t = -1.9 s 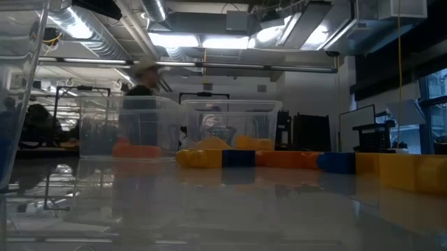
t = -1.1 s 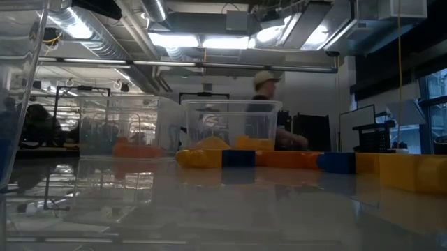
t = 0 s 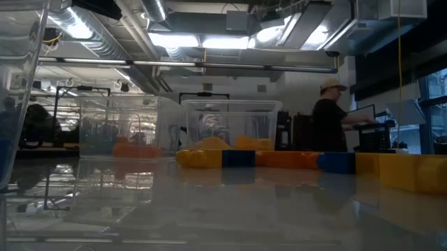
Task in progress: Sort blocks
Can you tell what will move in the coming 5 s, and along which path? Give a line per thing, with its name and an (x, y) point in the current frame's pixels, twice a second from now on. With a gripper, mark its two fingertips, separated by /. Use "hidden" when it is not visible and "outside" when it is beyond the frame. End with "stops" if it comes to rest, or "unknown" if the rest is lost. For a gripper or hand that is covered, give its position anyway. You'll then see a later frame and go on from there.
robot's right gripper: outside outside outside/(446, 142) outside outside outside outside outside outside outside outside

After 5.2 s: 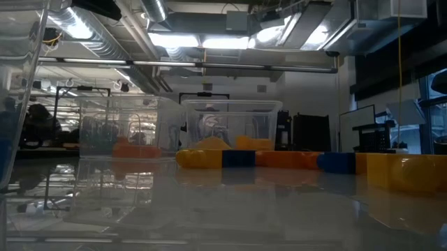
yellow toy block: hidden hidden hidden hidden (442, 178) (405, 163) (276, 111) (191, 63) (218, 75) (220, 124) (221, 144)
robot's left gripper: (122, 16)/(121, 13) (122, 16)/(121, 13) (122, 16)/(121, 13) (122, 16)/(121, 13) (122, 16)/(121, 13) (122, 16)/(121, 13) (122, 16)/(121, 13) (121, 17)/(120, 13) (122, 18)/(121, 14) (133, 30)/(134, 28) (150, 33)/(152, 30)
robot's right gripper: outside outside outside outside outside (433, 153)/(401, 156) (269, 100)/(265, 107) (192, 55)/(195, 62) (215, 72)/(221, 73) (223, 82)/(232, 82) (224, 64)/(231, 64)

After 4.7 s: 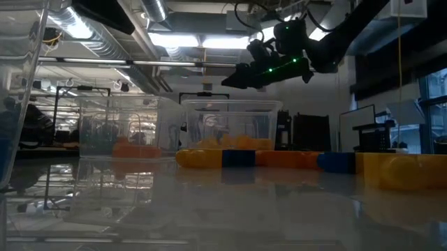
robot's left gripper: (134, 32)/(136, 30) (170, 37)/(171, 33) (200, 68)/(200, 68) (205, 123)/(200, 127) (211, 136)/(203, 139) (210, 139)/(202, 143) (210, 149)/(202, 153) (211, 147)/(203, 150) (213, 138)/(205, 141) (214, 138)/(203, 141) (213, 144)/(201, 148)
robot's right gripper: (222, 82)/(232, 82) (230, 47)/(233, 49) (244, 22)/(235, 30) (268, 20)/(253, 28) (284, 34)/(267, 37) (286, 36)/(268, 38) (288, 38)/(269, 40) (291, 42)/(271, 43) (293, 45)/(273, 46) stops

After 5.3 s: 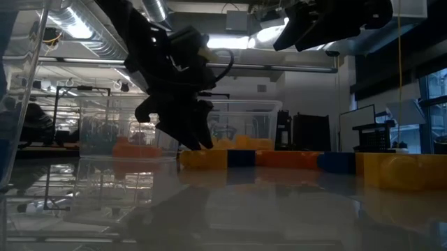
yellow toy block: (204, 159) (190, 160) (180, 160) (181, 160) (181, 160) (162, 161) (143, 162) (137, 162) (133, 162) stops
robot's left gripper: (208, 150)/(196, 154) (190, 155)/(177, 156) (189, 150)/(176, 148) (194, 141)/(180, 140) (201, 144)/(187, 144) (178, 161)/(164, 151) (156, 155)/(151, 151) (149, 148)/(149, 148) (155, 154)/(151, 148) (146, 150)/(137, 135) (139, 153)/(128, 138)
robot's right gripper: (296, 48)/(275, 49) (297, 49)/(276, 49) (297, 49)/(276, 50) (297, 49)/(276, 49) (297, 49)/(276, 49) (297, 49)/(276, 49) (297, 49)/(276, 49) (297, 49)/(276, 49) (297, 49)/(276, 49) (277, 42)/(252, 42) (216, 108)/(198, 96)

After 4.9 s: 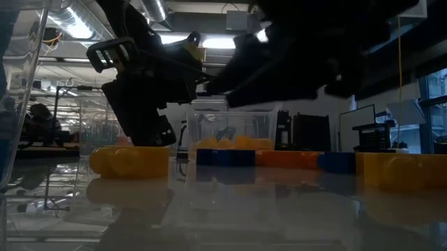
yellow toy block: (130, 162) (128, 161) (126, 160) (133, 153) (161, 142) (192, 108) (224, 75) (224, 90) (219, 96) stops
robot's left gripper: (139, 152)/(129, 136) (135, 155)/(127, 140) (125, 156)/(114, 140) (112, 146)/(110, 144) (149, 137)/(148, 136) (225, 51)/(225, 51) (231, 62)/(231, 62) (224, 95)/(224, 95) (215, 99)/(219, 100) (212, 99)/(216, 101) (211, 98)/(219, 100)
robot's right gripper: (229, 102)/(209, 91) (168, 113)/(171, 99) (152, 157)/(163, 133) (150, 154)/(162, 130) (194, 86)/(194, 62) (268, 13)/outside outside/(301, 5) (387, 76)/(344, 78) (428, 136)/(362, 124) (429, 137)/(362, 124) (431, 138)/(362, 124)

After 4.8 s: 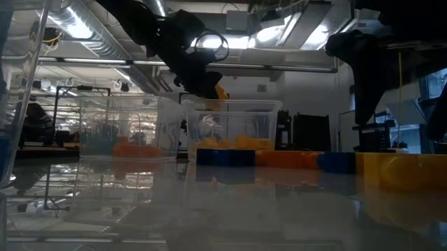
yellow toy block: (215, 97) (221, 90) (211, 107) (213, 96) (215, 123) (214, 136) stops
yellow toy block: (400, 172) (400, 172) (400, 172) (400, 172) (400, 172) (400, 172) (400, 172) (393, 172) (372, 161) (317, 115) (261, 68)
robot's left gripper: (211, 100)/(218, 102) (219, 95)/(227, 94) (211, 106)/(223, 99) (215, 93)/(226, 83) (210, 99)/(220, 93) (215, 91)/(223, 83) (212, 50)/(217, 37) (203, 30)/(201, 12) (178, 36)/(171, 16) (172, 61)/(168, 48) (174, 79)/(174, 69)
robot's right gripper: (430, 137)/(361, 124) (432, 138)/(359, 123) (428, 137)/(357, 121) (422, 136)/(353, 120) (418, 134)/(351, 119) (424, 135)/(354, 120) (430, 142)/(354, 134) (421, 175)/(349, 159) (403, 193)/(368, 186) (311, 111)/(286, 105) (248, 45)/(238, 36)

